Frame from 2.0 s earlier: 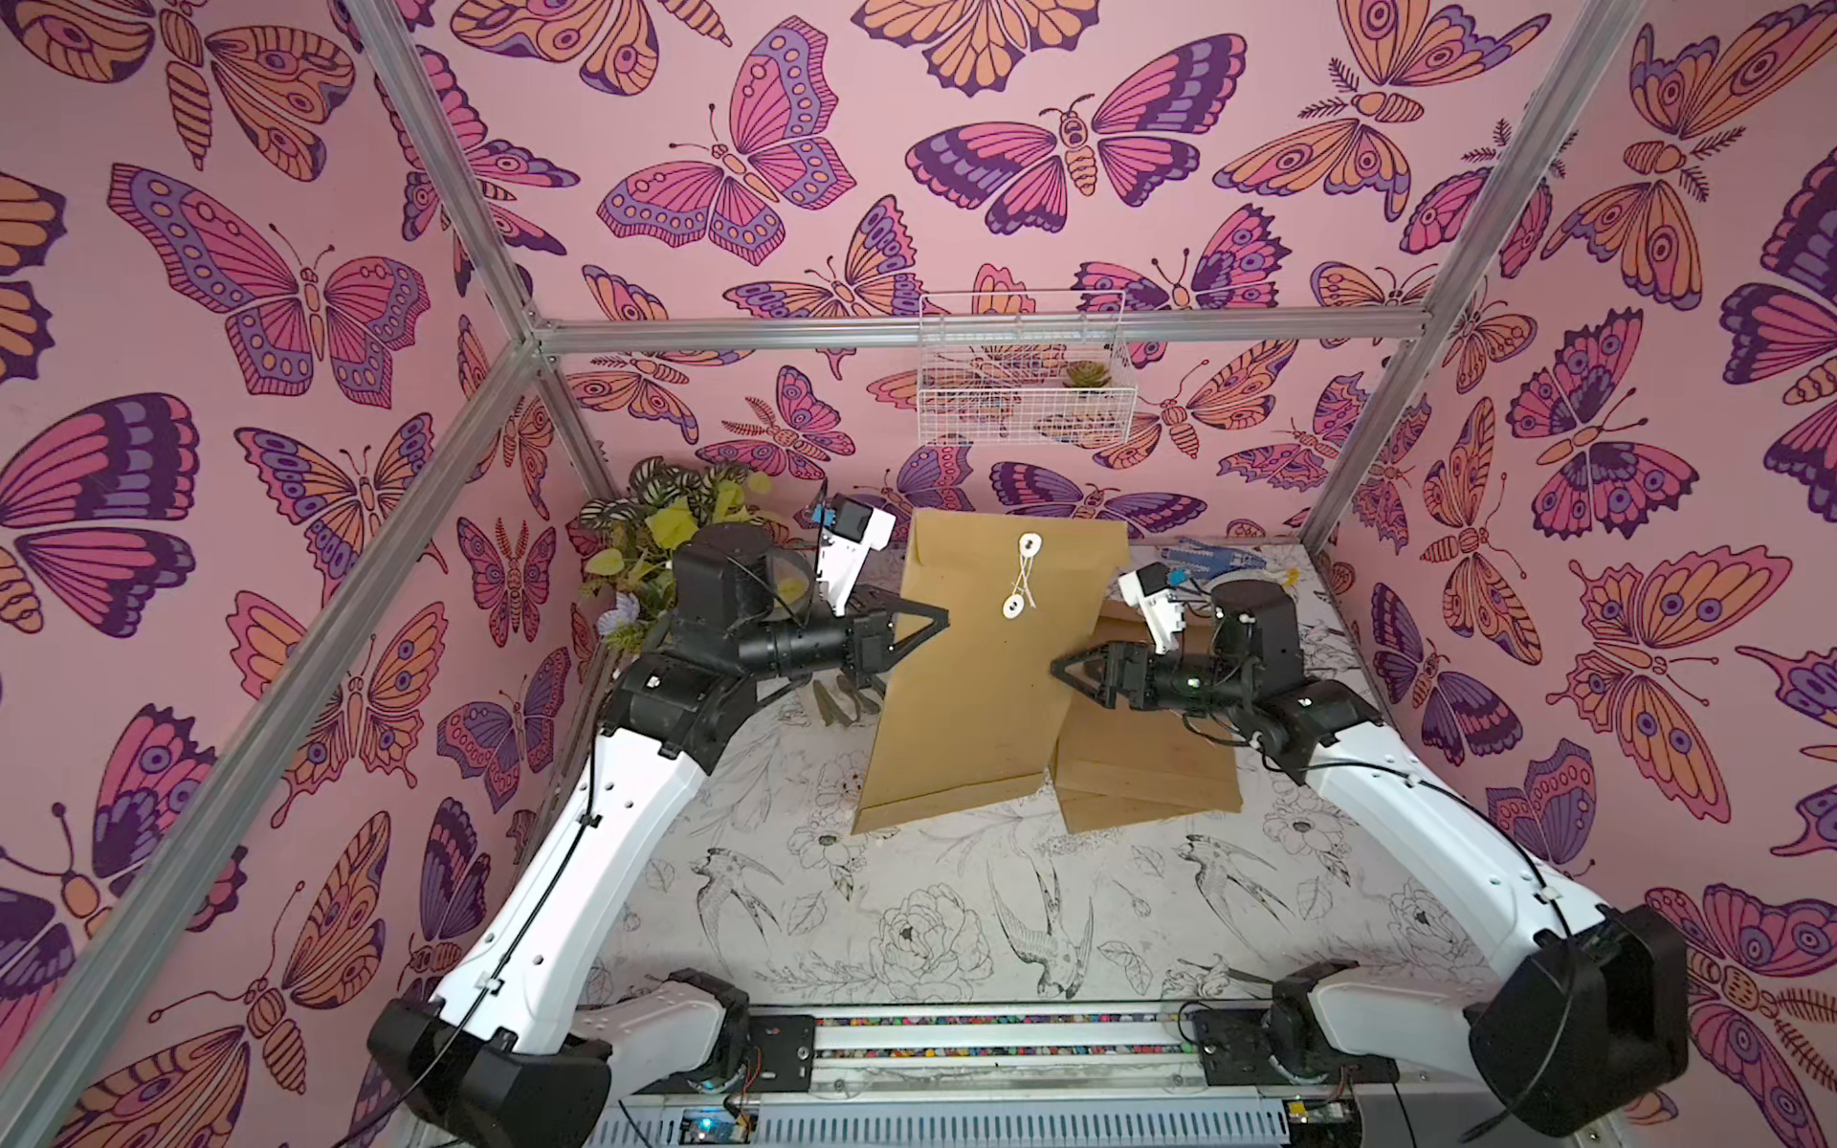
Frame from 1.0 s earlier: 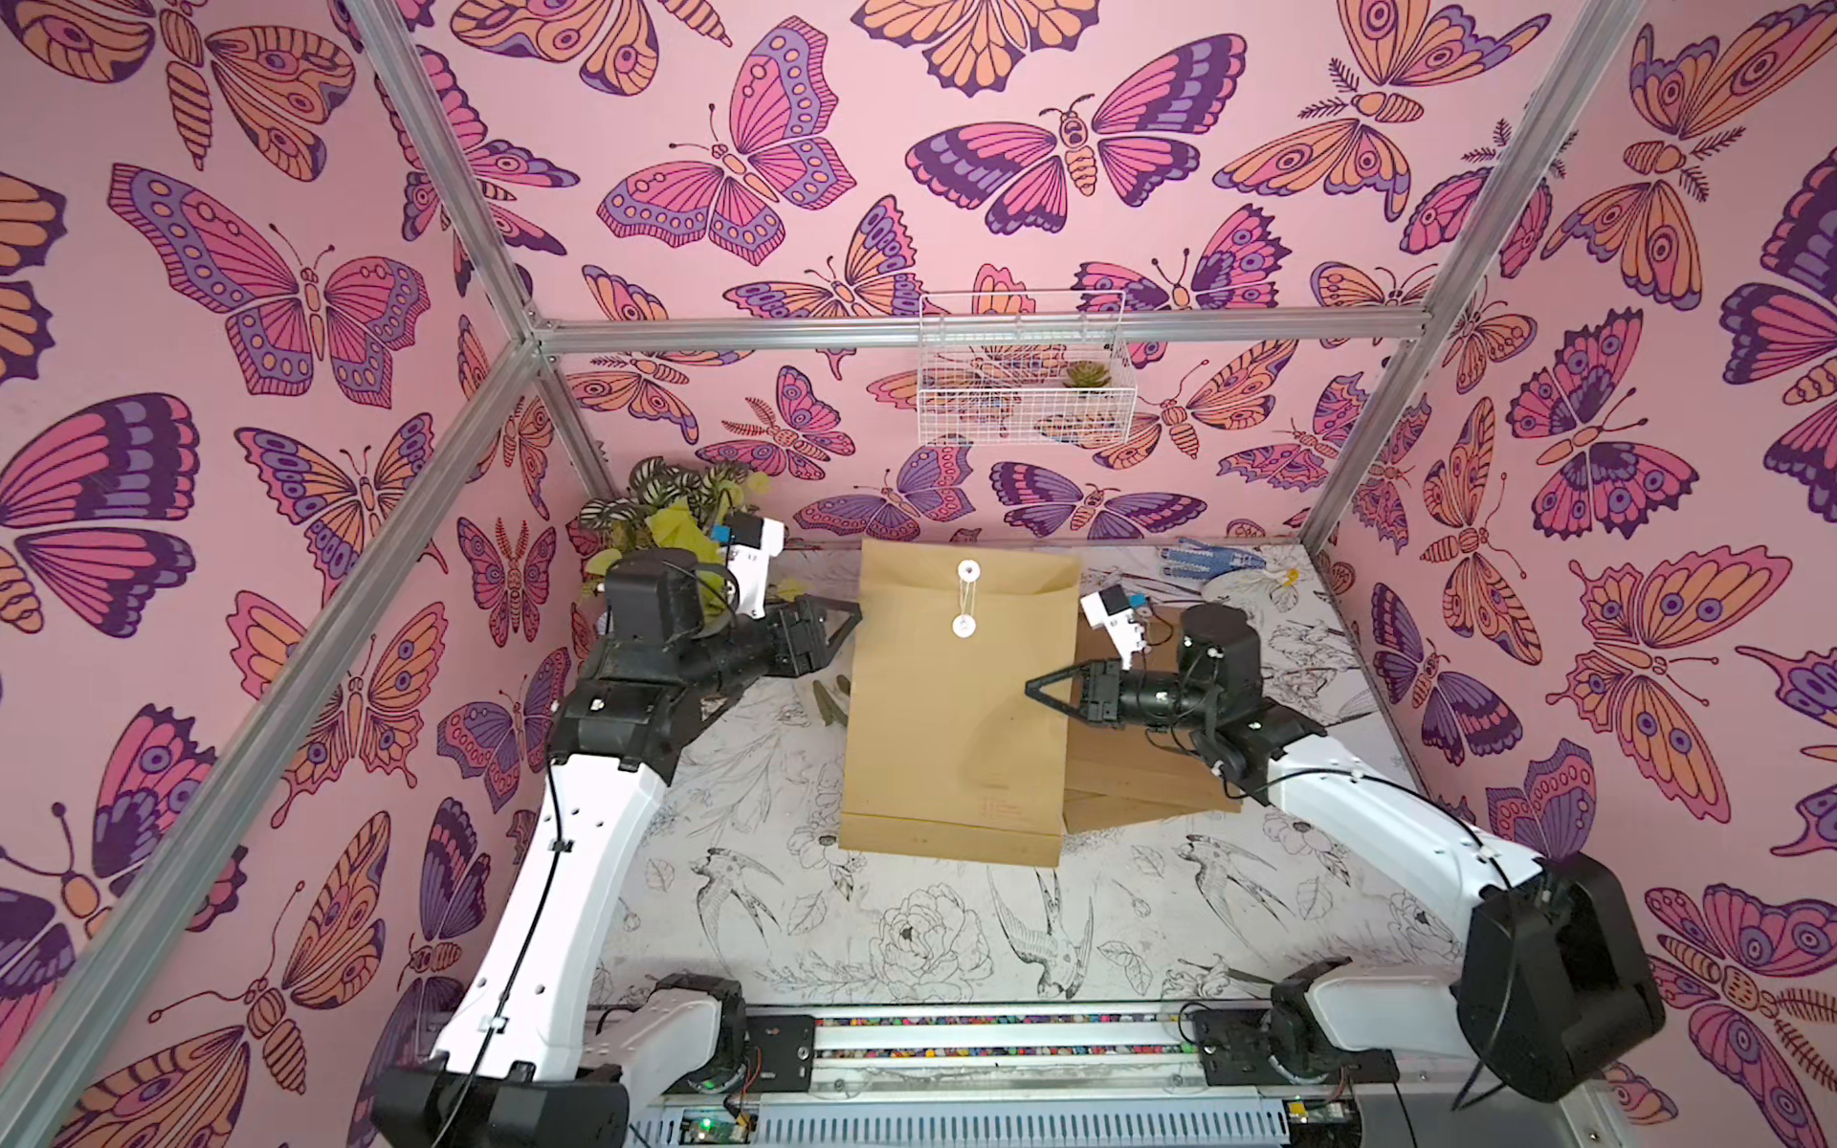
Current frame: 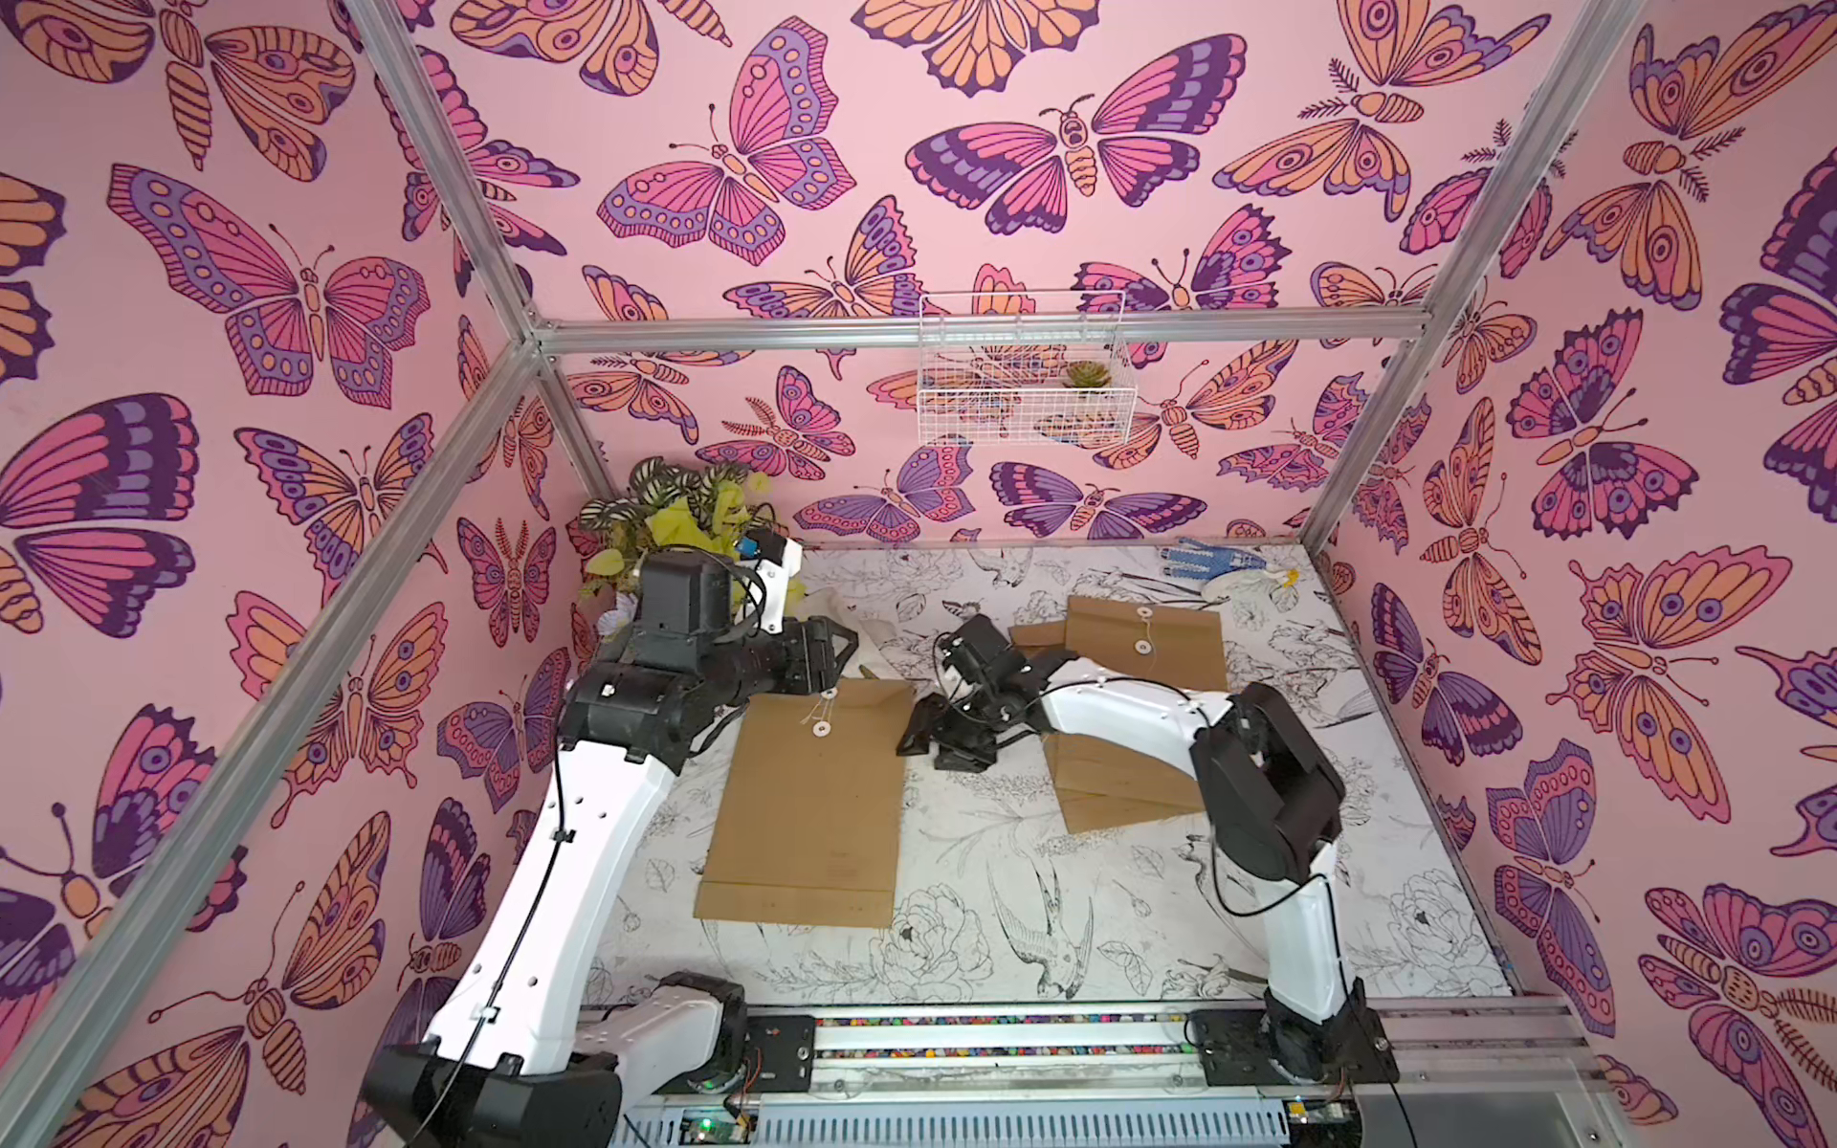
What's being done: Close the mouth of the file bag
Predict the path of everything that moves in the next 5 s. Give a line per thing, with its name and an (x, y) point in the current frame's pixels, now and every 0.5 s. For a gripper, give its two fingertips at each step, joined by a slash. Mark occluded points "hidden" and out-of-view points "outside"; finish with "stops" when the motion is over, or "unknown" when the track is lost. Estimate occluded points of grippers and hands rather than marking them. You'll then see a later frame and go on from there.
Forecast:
brown paper file bag: (1142, 709) (1142, 709) (1142, 709) (1135, 709) (1129, 708) (1125, 706) (1085, 658) (1046, 608) (1012, 561) (995, 568) (944, 565)
robot's left gripper: (815, 639)/(856, 639) (978, 675)/(1020, 687) (1073, 692)/(1109, 703) (1081, 727)/(1104, 733) (1073, 724)/(1091, 728) (1075, 726)/(1092, 731) (1004, 646)/(1030, 645) (883, 627)/(908, 609) (889, 565)/(900, 550) (901, 503)/(901, 498) (871, 499)/(871, 498)
robot's right gripper: (898, 751)/(933, 763) (1200, 692)/(1241, 724) (1214, 730)/(1251, 757) (1194, 732)/(1227, 759) (1170, 708)/(1188, 734) (1165, 719)/(1172, 729) (1159, 674)/(1159, 674) (1098, 666)/(1098, 666) (1094, 632)/(1094, 631) (1087, 650)/(1087, 650) (1082, 660)/(1093, 656)

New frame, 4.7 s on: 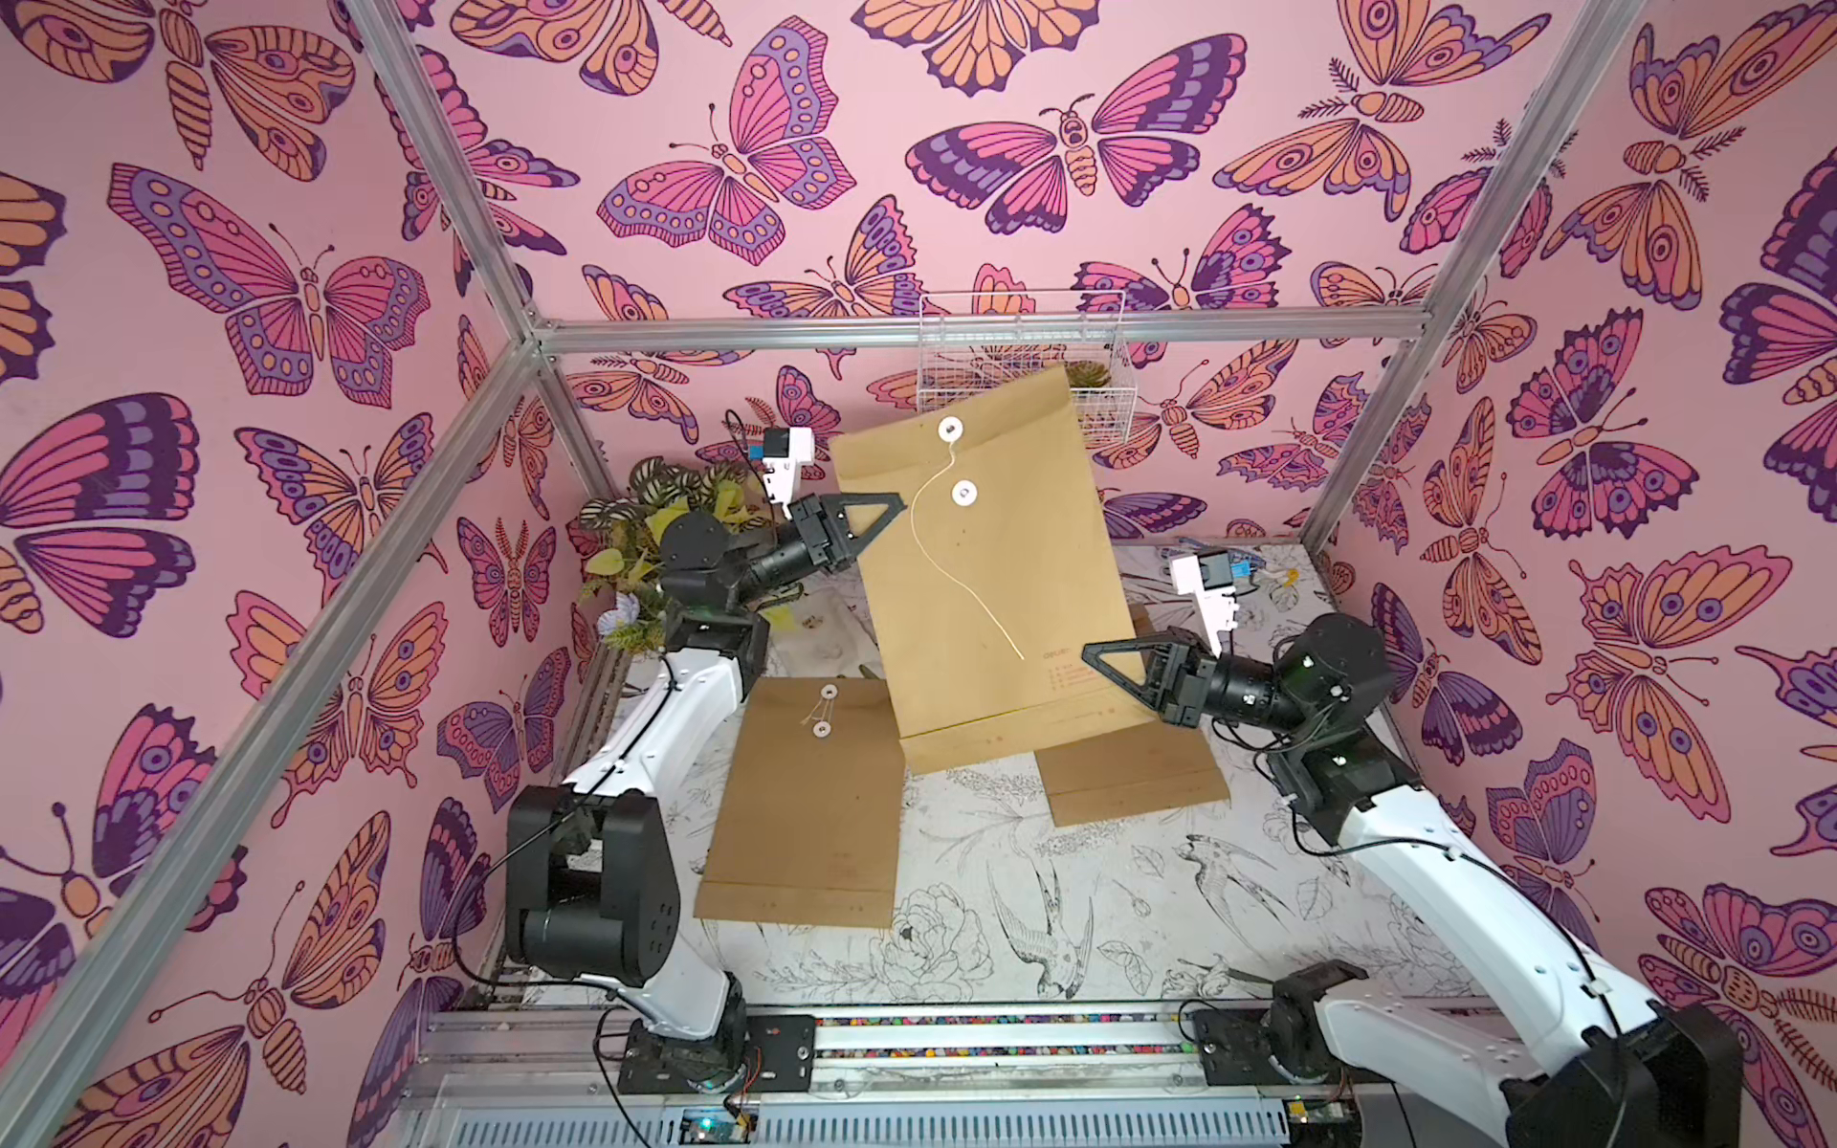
brown paper file bag: (987, 571) (916, 562) (920, 571) (950, 565) (953, 560) (950, 551) (949, 552) (948, 553) (956, 571) (966, 596) (974, 602)
robot's left gripper: (900, 500)/(900, 500) (861, 506)/(861, 506) (872, 511)/(873, 511) (920, 513)/(921, 513) (924, 510)/(925, 510) (921, 499)/(922, 500) (921, 501)/(922, 502) (922, 502)/(923, 502) (923, 506)/(923, 506) (934, 534)/(934, 535) (949, 554)/(949, 554)
robot's right gripper: (1085, 652)/(1085, 652) (1093, 660)/(1115, 657) (989, 674)/(1017, 655) (936, 643)/(968, 625) (955, 621)/(975, 612) (982, 633)/(993, 629) (972, 632)/(995, 624) (964, 621)/(978, 616) (920, 669)/(921, 668) (876, 694)/(877, 693) (859, 721)/(859, 721)

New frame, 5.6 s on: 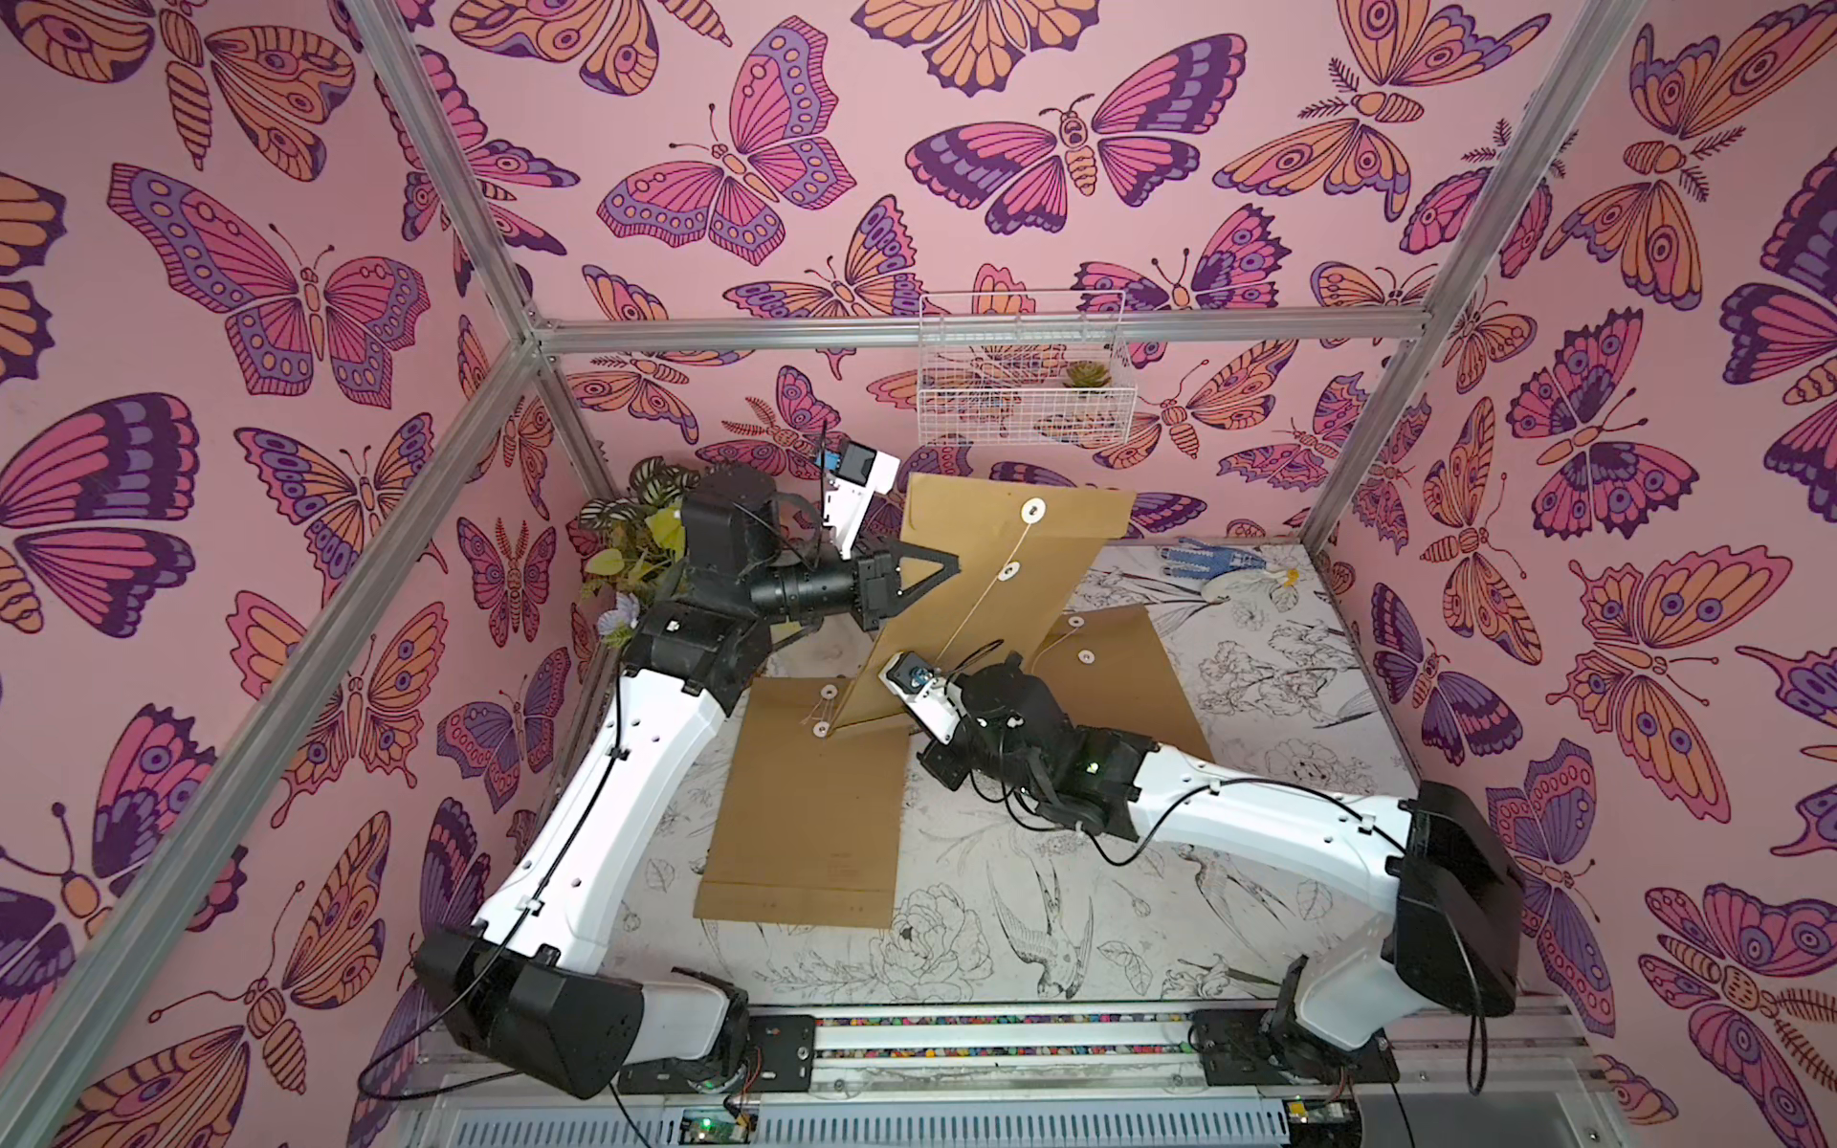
brown paper file bag: (976, 600) (970, 597) (939, 623) (943, 647) (954, 670) (961, 663) (971, 653) (977, 662) (983, 683) (990, 701) (1001, 729)
robot's left gripper: (957, 562)/(958, 563) (954, 561)/(955, 561) (901, 548)/(901, 548) (904, 571)/(904, 571) (919, 603)/(919, 603) (922, 593)/(923, 593) (924, 574)/(924, 574) (926, 582)/(926, 582) (940, 615)/(940, 615) (964, 644)/(965, 644) (989, 665)/(989, 665)
robot's right gripper: (905, 709)/(906, 708) (967, 685)/(967, 685) (1041, 660)/(1042, 659) (1079, 596)/(1079, 596) (1119, 547)/(1120, 547) (1122, 543)/(1123, 543) (1136, 560)/(1136, 560) (1142, 533)/(1143, 533) (1136, 489)/(1136, 489) (1110, 496)/(1110, 496) (1059, 504)/(1059, 503)

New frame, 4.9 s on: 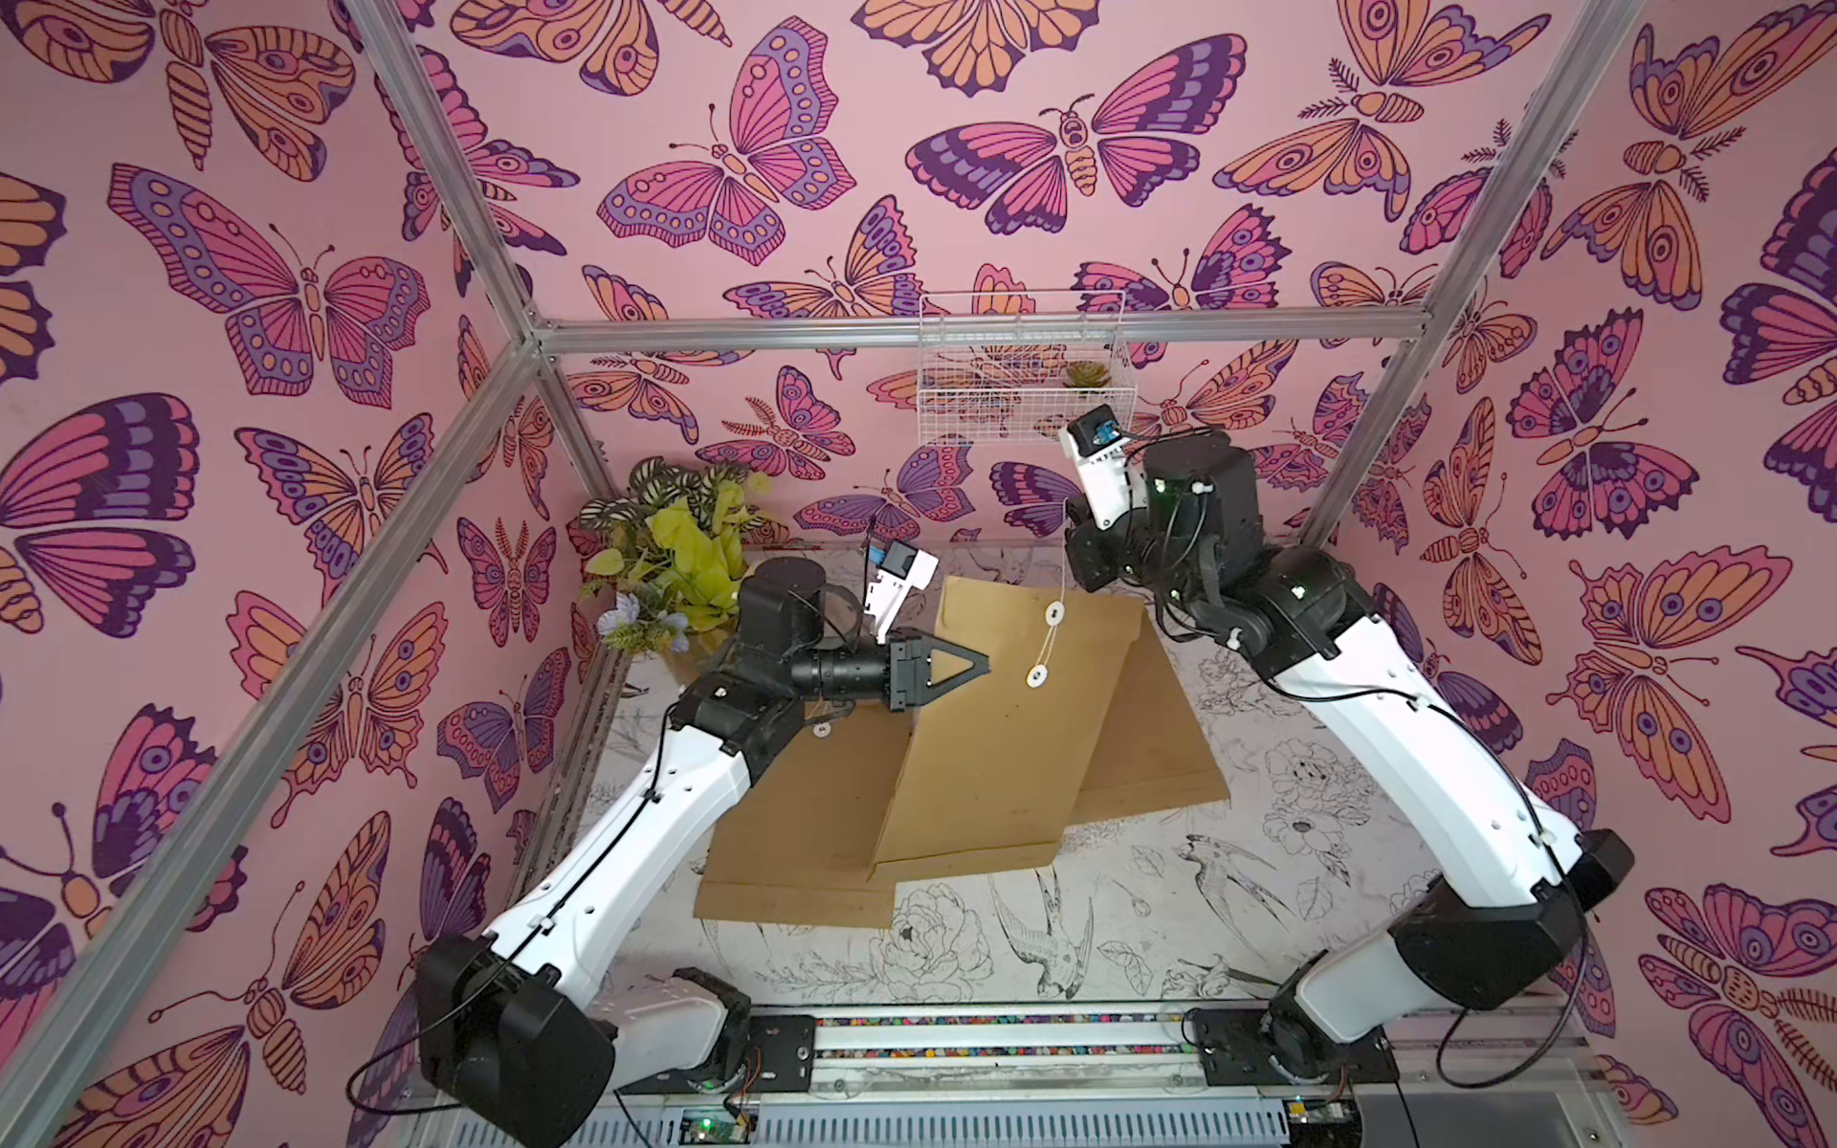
brown paper file bag: (1002, 729) (997, 731) (986, 722) (971, 716) (959, 703) (958, 698) (959, 697) (956, 700) (964, 699) stops
robot's left gripper: (987, 663)/(987, 664) (984, 665)/(984, 665) (972, 658)/(973, 658) (962, 652)/(962, 653) (940, 629)/(941, 629) (941, 624)/(942, 624) (944, 628)/(945, 628) (943, 628)/(944, 628) (944, 623)/(944, 623) (944, 624)/(945, 624) (956, 635)/(956, 635)
robot's right gripper: (1068, 504)/(1069, 503) (1036, 520)/(1037, 520) (1014, 560)/(1014, 559) (986, 616)/(987, 616) (979, 677)/(979, 677) (979, 668)/(980, 667) (931, 662)/(932, 661) (964, 682)/(965, 682) (1007, 667)/(1007, 667) (1054, 640)/(1055, 640) (1078, 612)/(1079, 612)

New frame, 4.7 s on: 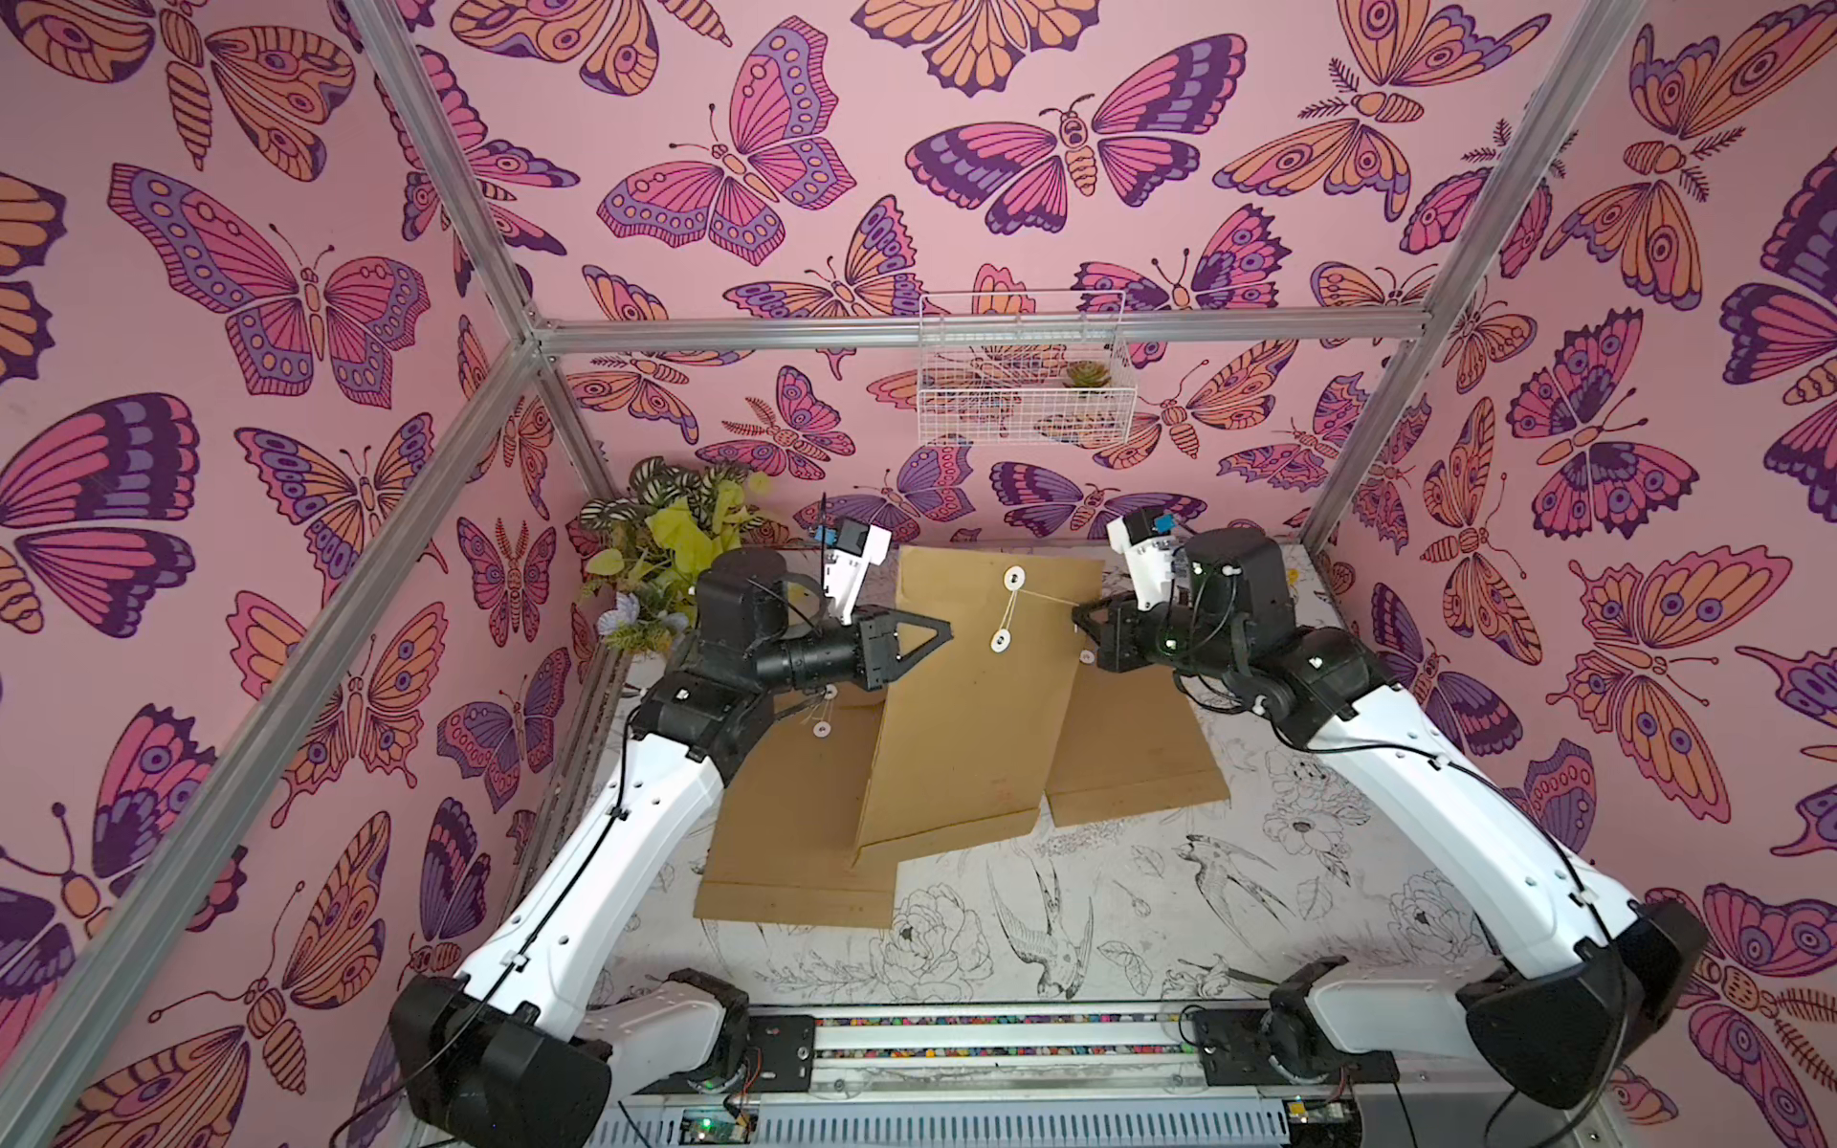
brown paper file bag: (973, 703) (982, 711) (991, 725) (988, 735) (979, 740) stops
robot's left gripper: (948, 628)/(948, 628) (961, 639)/(962, 639) (974, 659)/(975, 660) stops
robot's right gripper: (1074, 615)/(1075, 615) (1086, 594)/(1086, 594) (1080, 568)/(1081, 567) (1057, 570)/(1058, 569) (1018, 600)/(1018, 600) (998, 625)/(998, 625) (1011, 666)/(1012, 666) (1029, 648)/(1029, 648) (1041, 642)/(1042, 642) (1060, 605)/(1060, 605) (1040, 599)/(1041, 599)

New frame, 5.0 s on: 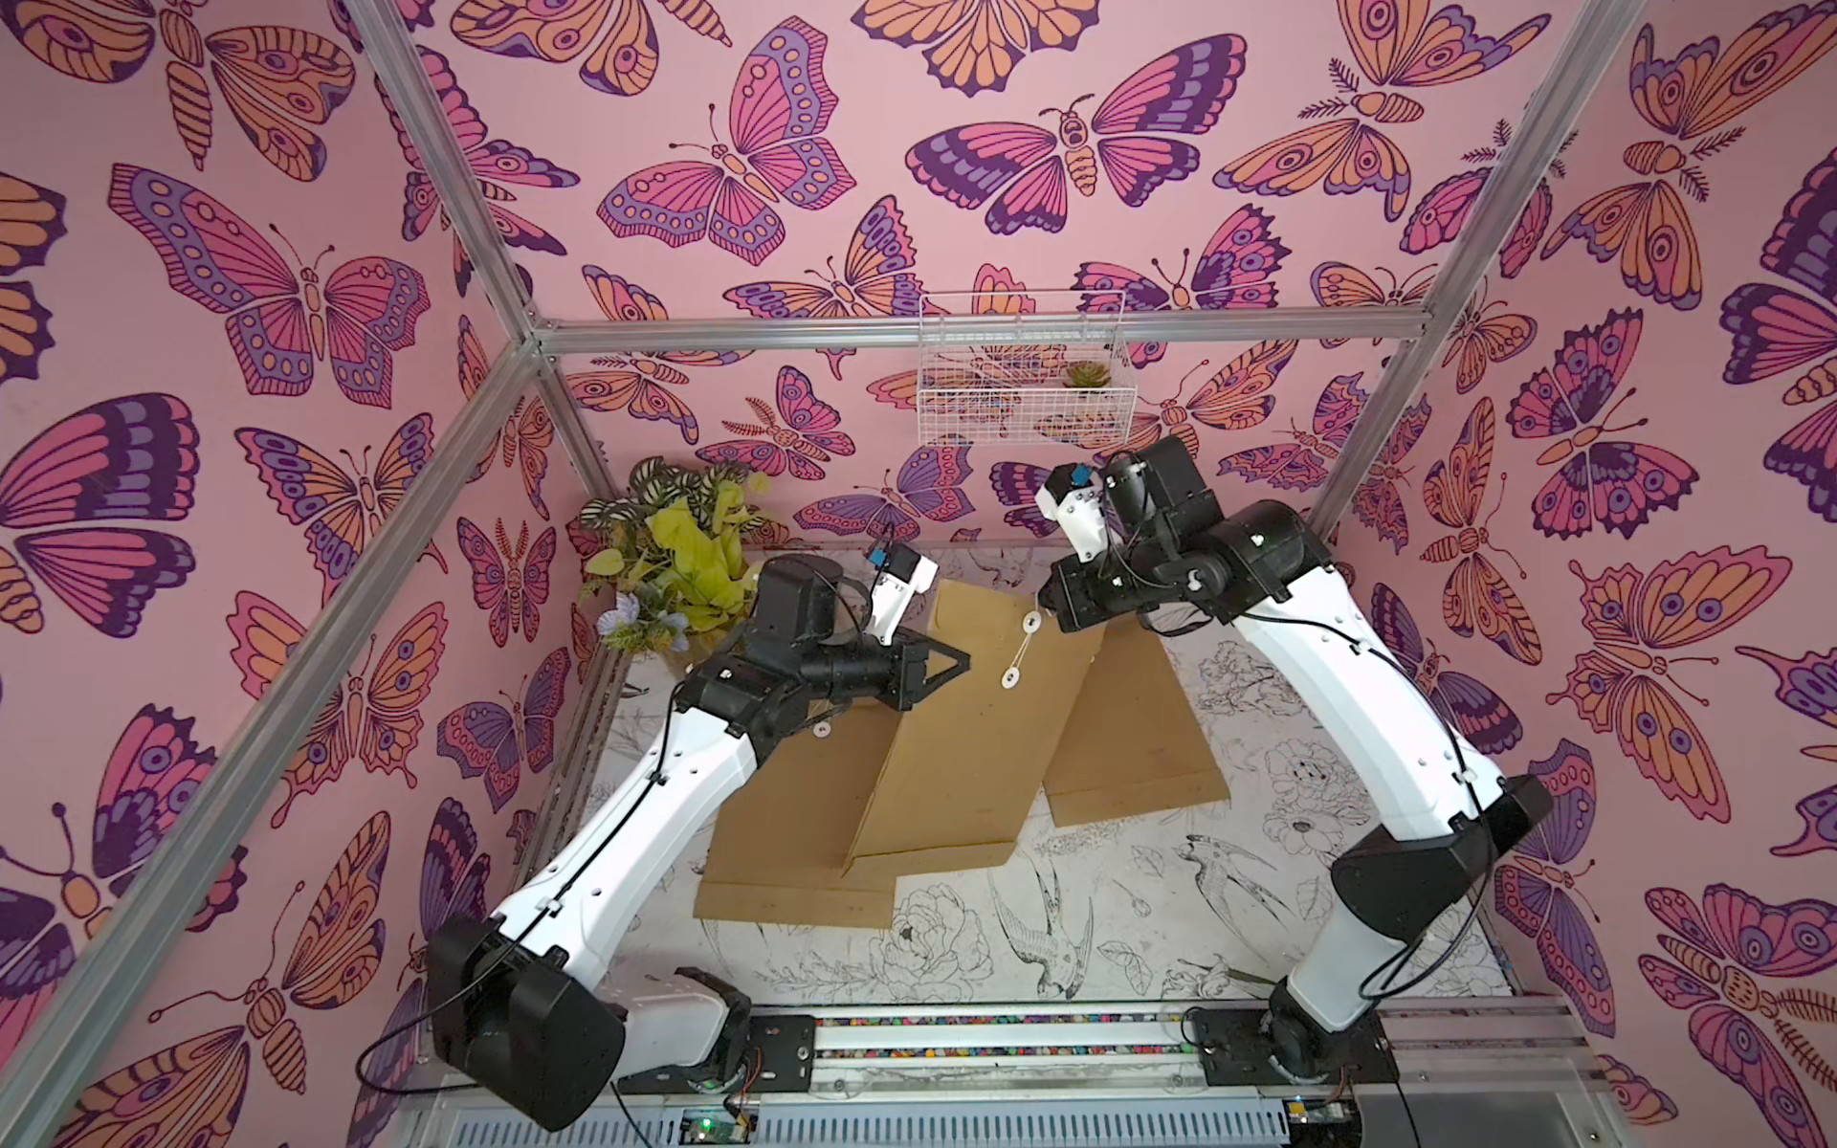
brown paper file bag: (976, 726) (964, 708) (952, 690) (961, 665) (980, 655) (992, 698) (973, 764) (954, 774) (950, 793) (950, 809) (950, 809)
robot's left gripper: (967, 661)/(968, 662) (966, 662)/(966, 662) (946, 643)/(946, 643) (924, 586)/(925, 586) (929, 561)/(929, 561) (829, 594)/(853, 585) (853, 642)/(889, 639) (912, 659)/(948, 662) (942, 657)/(978, 662) (1006, 704)/(1041, 712) (987, 719)/(1022, 728)
robot's right gripper: (1040, 599)/(1041, 599) (1011, 622)/(1011, 622) (1002, 672)/(1009, 671) (1046, 695)/(1087, 698) (1045, 656)/(1047, 653) (1044, 683)/(1044, 684) (1003, 759)/(1004, 760) (995, 762)/(996, 762) (1024, 770)/(1061, 791) (1106, 729)/(1143, 745) (1162, 759)/(1200, 784)

